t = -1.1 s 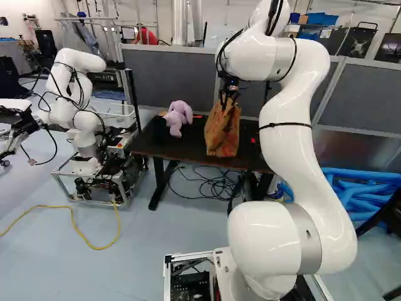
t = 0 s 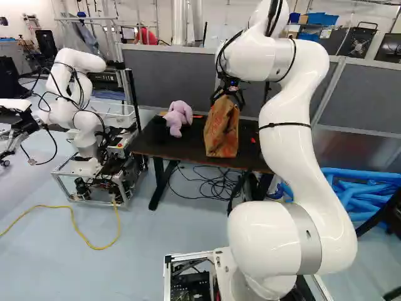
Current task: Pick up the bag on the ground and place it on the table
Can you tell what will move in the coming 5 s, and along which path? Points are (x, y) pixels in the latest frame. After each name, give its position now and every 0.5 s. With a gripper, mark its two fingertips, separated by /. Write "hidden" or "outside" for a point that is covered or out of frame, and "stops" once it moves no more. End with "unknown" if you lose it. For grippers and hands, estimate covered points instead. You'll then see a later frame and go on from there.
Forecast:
brown paper bag: (222, 127) (222, 126) (222, 125) (222, 125) (222, 125) (222, 125) (221, 124) (219, 120) (217, 117) (216, 113) (215, 111)
robot's right gripper: (214, 112)/(236, 116) (215, 108)/(238, 112) (217, 105)/(241, 109) (219, 100)/(245, 104) (220, 96)/(248, 100) stops

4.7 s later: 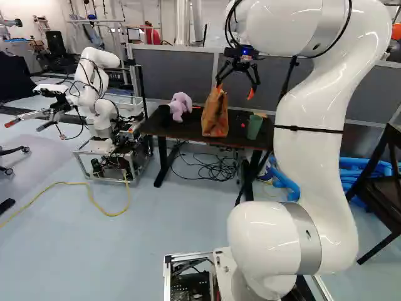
robot's right gripper: (220, 96)/(248, 100) (220, 96)/(248, 100) (220, 97)/(247, 101) (218, 99)/(245, 103) (217, 103)/(243, 107) (215, 107)/(240, 111) (213, 113)/(237, 116) (211, 118)/(235, 120) (209, 123)/(234, 124) (208, 127)/(233, 128) (208, 131)/(234, 131)

